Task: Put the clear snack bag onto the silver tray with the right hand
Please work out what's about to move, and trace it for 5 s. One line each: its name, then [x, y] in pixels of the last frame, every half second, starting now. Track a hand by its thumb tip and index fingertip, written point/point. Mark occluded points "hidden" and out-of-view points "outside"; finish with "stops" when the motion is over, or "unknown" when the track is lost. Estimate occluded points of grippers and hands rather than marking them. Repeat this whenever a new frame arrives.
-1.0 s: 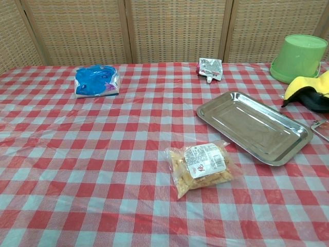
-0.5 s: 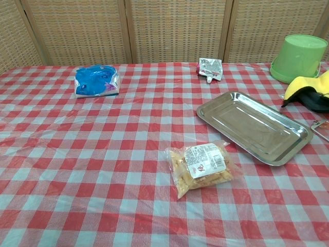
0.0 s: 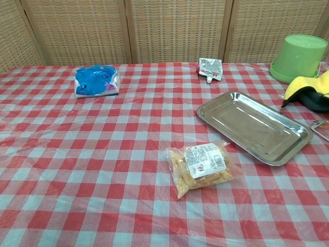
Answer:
clear snack bag: [202, 167] [202, 167] [202, 167] [202, 167] [202, 167] [206, 168] [216, 171] [227, 121] [251, 98] [251, 122] [253, 124]
right robot hand: outside [326, 134]/[293, 62] [281, 174]/[232, 104] [248, 183]/[203, 116] [230, 192]/[190, 131] [223, 191]/[191, 142] [219, 186]/[202, 155] [228, 137]/[214, 104] [251, 111]/[243, 84] [259, 114]/[243, 70] [280, 117]/[264, 65]

